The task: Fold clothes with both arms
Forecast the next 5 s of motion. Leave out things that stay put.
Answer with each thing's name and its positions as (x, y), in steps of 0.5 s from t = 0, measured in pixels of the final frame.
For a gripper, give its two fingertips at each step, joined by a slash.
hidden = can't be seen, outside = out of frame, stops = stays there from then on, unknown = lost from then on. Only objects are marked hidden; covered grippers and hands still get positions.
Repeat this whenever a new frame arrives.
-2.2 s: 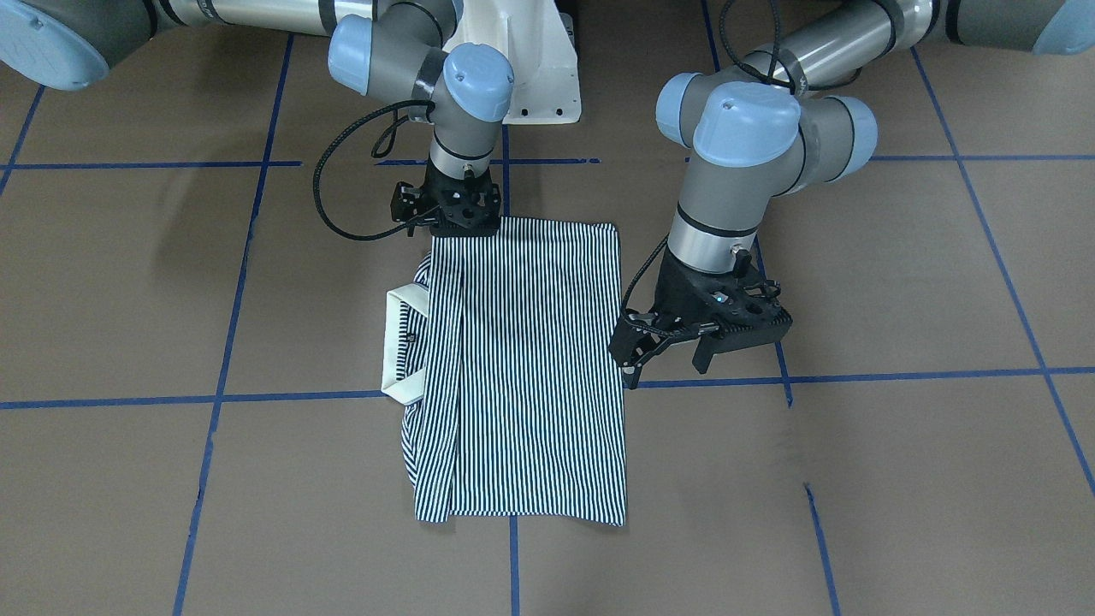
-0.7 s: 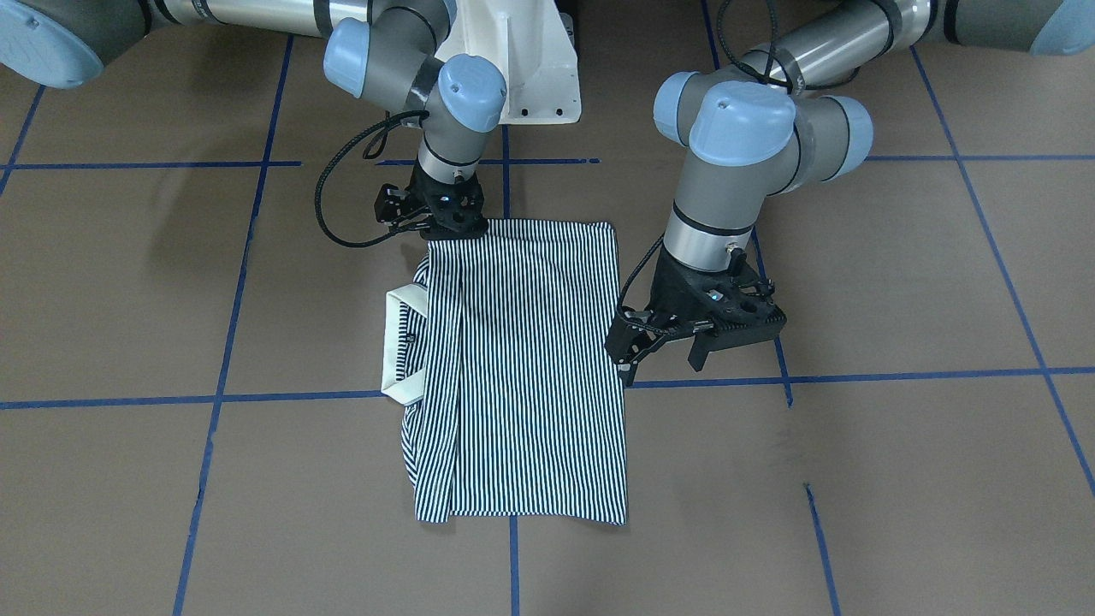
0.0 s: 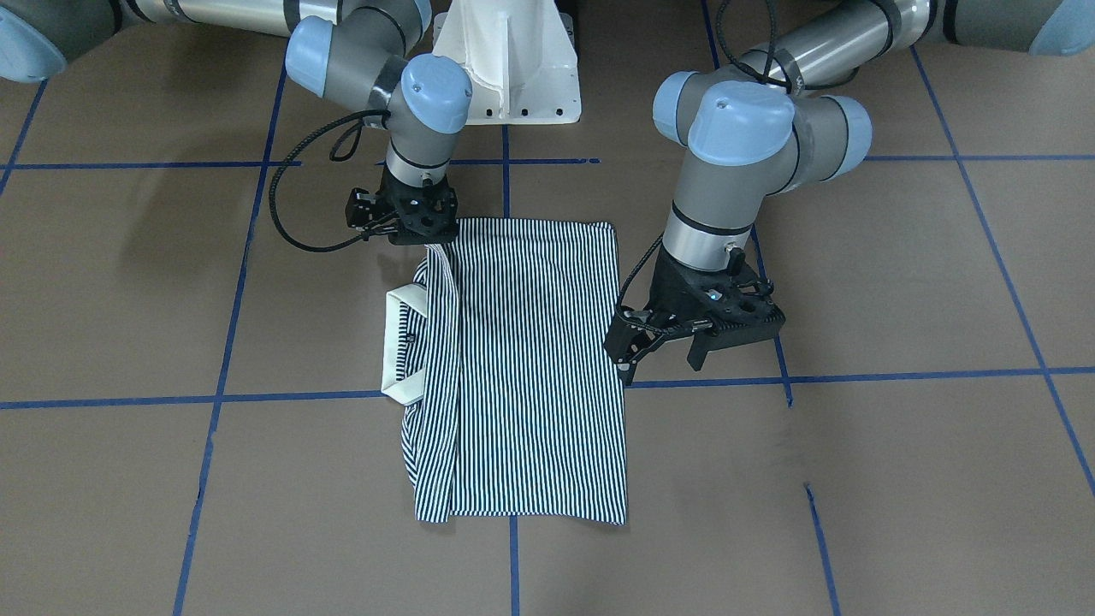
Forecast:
robot's left gripper: (691, 371)/(626, 384) (690, 371)/(625, 384) (690, 371)/(625, 384) (691, 372)/(626, 384) (691, 372)/(627, 384) (691, 372)/(626, 384) (688, 369)/(623, 382) (684, 366)/(619, 378) (689, 358)/(625, 368) (743, 325)/(678, 330) (774, 319)/(707, 324)
robot's right gripper: (423, 234)/(367, 237) (380, 227)/(321, 231) (414, 267)/(353, 275) (461, 318)/(401, 329) (464, 330)/(405, 342) (454, 326)/(395, 337) (427, 333)/(367, 342) (335, 333)/(267, 345) (391, 366)/(321, 381) (449, 396)/(382, 414) (457, 392)/(395, 409)

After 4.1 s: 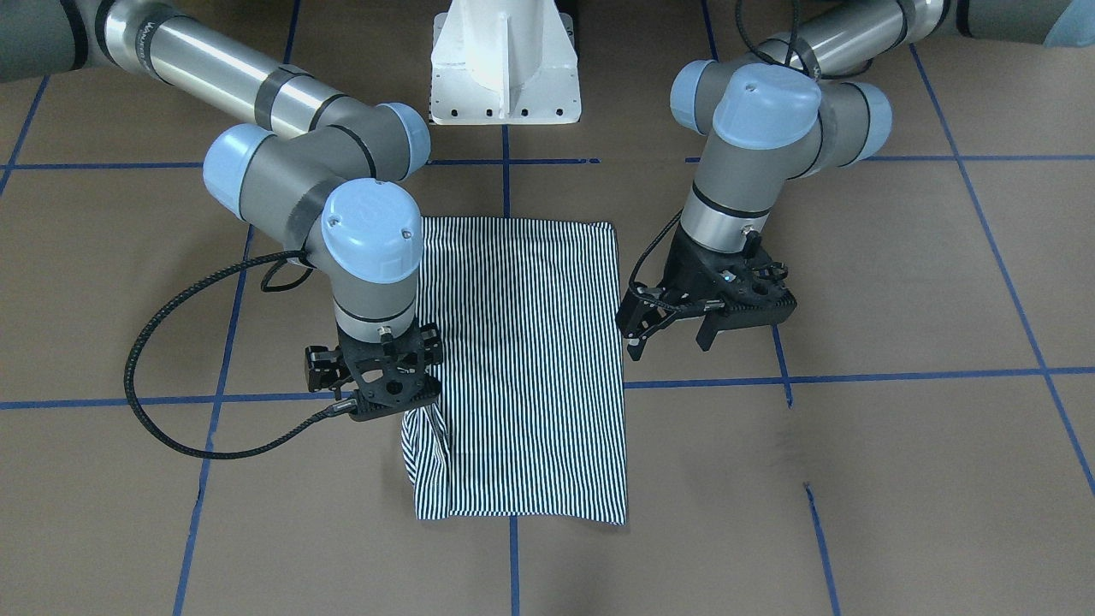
robot's left gripper: (699, 351)/(635, 359) (755, 322)/(689, 326) (774, 319)/(708, 324) (774, 319)/(707, 323) (770, 318)/(703, 322) (738, 282)/(677, 287) (655, 218)/(607, 238) (625, 219)/(582, 245) (624, 232)/(582, 260) (620, 229)/(580, 255) (611, 237)/(589, 251)
robot's right gripper: (411, 377)/(340, 393) (455, 395)/(389, 413) (453, 394)/(392, 411) (418, 412)/(355, 430) (328, 454)/(258, 481) (349, 409)/(275, 435) (362, 321)/(289, 338) (380, 286)/(309, 299) (386, 283)/(315, 296) stops

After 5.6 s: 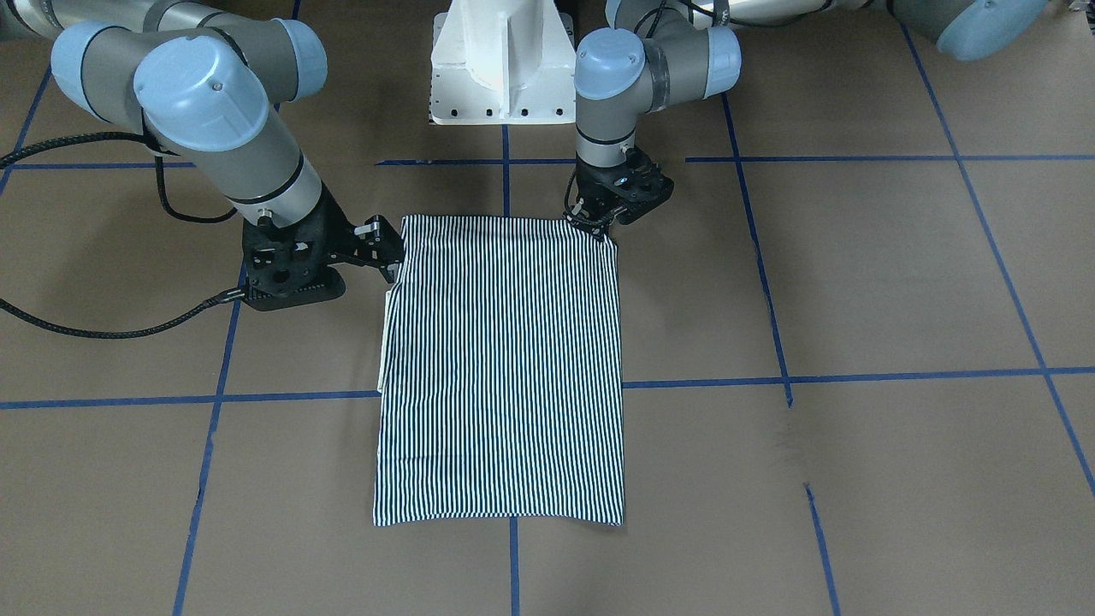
striped shirt with white collar: (501, 370) (501, 370) (501, 370) (501, 370) (501, 370) (501, 369) (501, 368) (501, 367) (502, 352) (504, 311) (505, 287)
robot's left gripper: (599, 241)/(598, 241) (599, 232)/(598, 233) (598, 232)/(596, 232) (598, 231)/(596, 232) (598, 231)/(596, 232) (598, 232)/(596, 232) (598, 232)/(596, 233) (598, 232)/(596, 233) (591, 219)/(590, 220) (584, 159)/(583, 160) (577, 149)/(575, 149)
robot's right gripper: (390, 276)/(320, 289) (429, 244)/(364, 243) (475, 242)/(424, 222) (467, 263)/(421, 239) (460, 267)/(413, 243) (459, 267)/(417, 246) (450, 263)/(431, 254) (451, 257)/(449, 257) (455, 248)/(453, 247) (442, 192)/(440, 191) (449, 182)/(447, 182)

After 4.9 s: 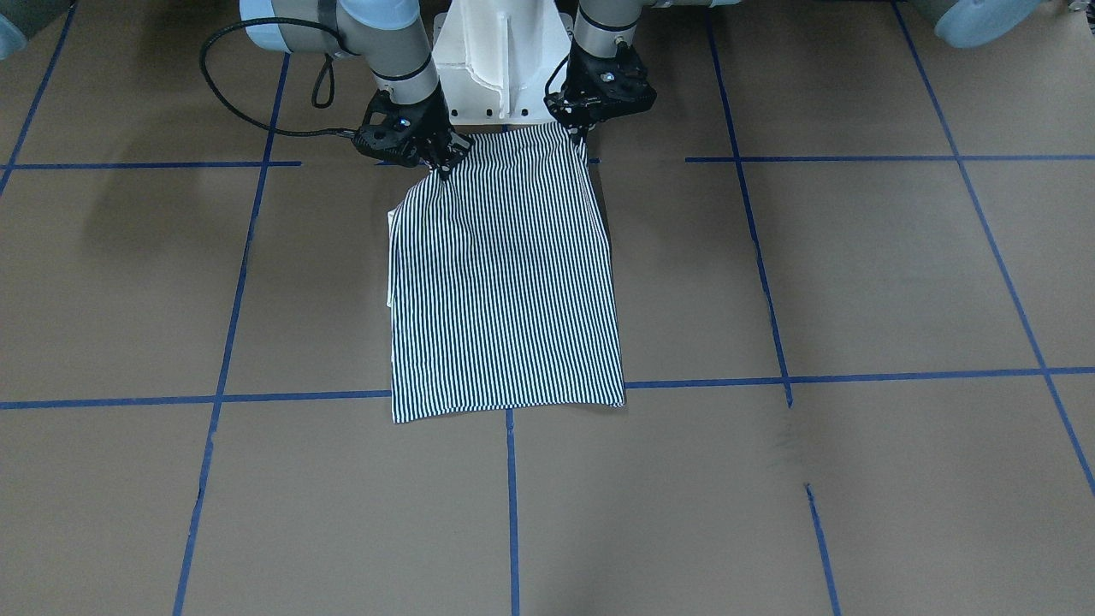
striped shirt with white collar: (505, 282) (506, 300) (506, 317) (510, 351) stops
robot's left gripper: (577, 146)/(575, 146) (587, 178)/(585, 178) (586, 215)/(584, 216) (616, 331)/(607, 335) (684, 398)/(641, 419) (692, 366)/(642, 390) (594, 307)/(555, 337) (537, 300)/(504, 334) (519, 320)/(485, 354) (512, 339)/(478, 371) (513, 384)/(478, 415)
robot's right gripper: (446, 177)/(445, 177) (454, 219)/(451, 218) (456, 266)/(454, 265) (465, 373)/(462, 372) (433, 469)/(384, 456) (417, 473)/(350, 461) (356, 481)/(281, 477) (283, 494)/(204, 495) (248, 498)/(167, 501) stops

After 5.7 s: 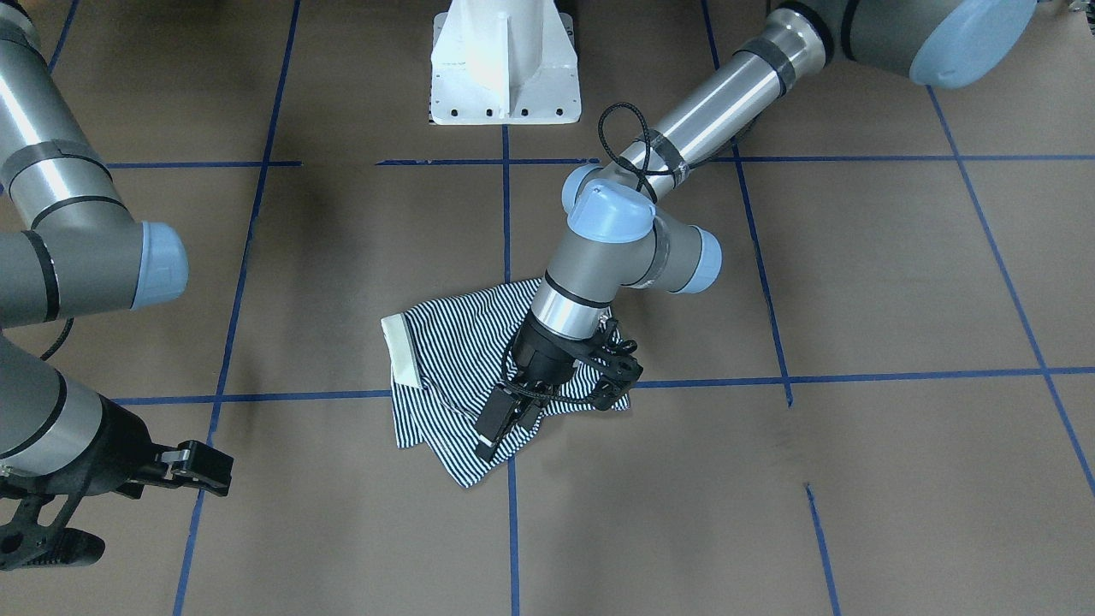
robot's left gripper: (521, 433)/(482, 461) (559, 429)/(507, 454) (623, 403)/(569, 422) (641, 388)/(592, 405) (629, 371)/(586, 386) (636, 362)/(594, 377) (636, 359)/(599, 373) (614, 365)/(613, 365) (625, 376)/(624, 376) (651, 393)/(648, 394) (680, 389)/(638, 406)
robot's right gripper: (225, 487)/(145, 491) (234, 465)/(157, 470) (238, 461)/(161, 466) (242, 460)/(166, 463) stops

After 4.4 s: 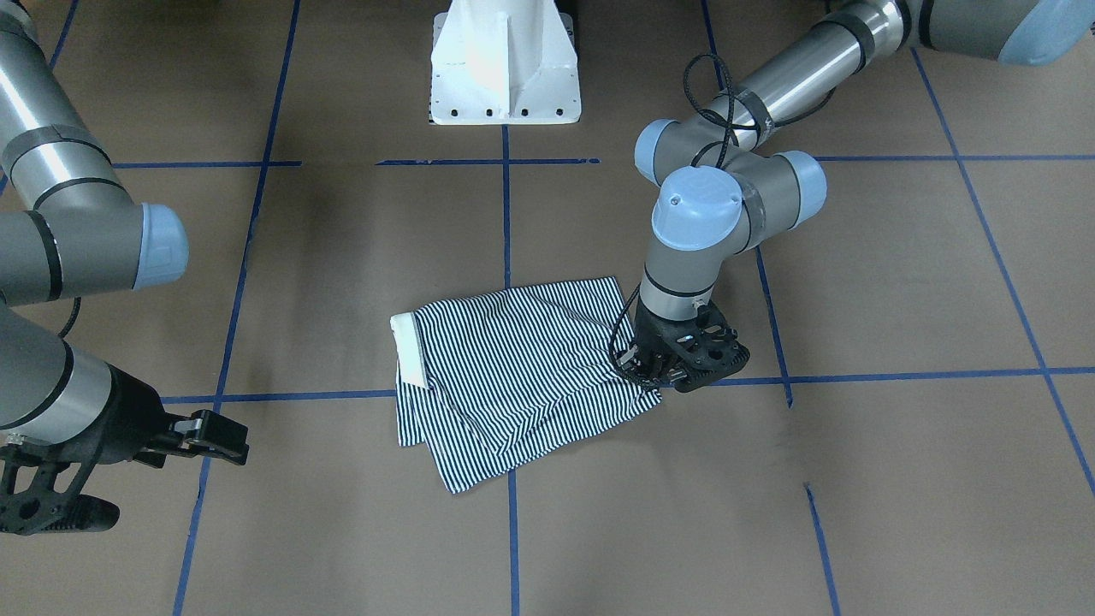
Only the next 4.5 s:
robot's left gripper: (649, 392)/(647, 393) (673, 389)/(638, 403) (732, 396)/(672, 418) (895, 359)/(824, 368) outside/(1068, 290) outside outside outside outside outside
robot's right gripper: (243, 456)/(168, 460) (240, 454)/(165, 458) (202, 459)/(126, 461) (18, 452)/outside outside outside outside outside outside outside

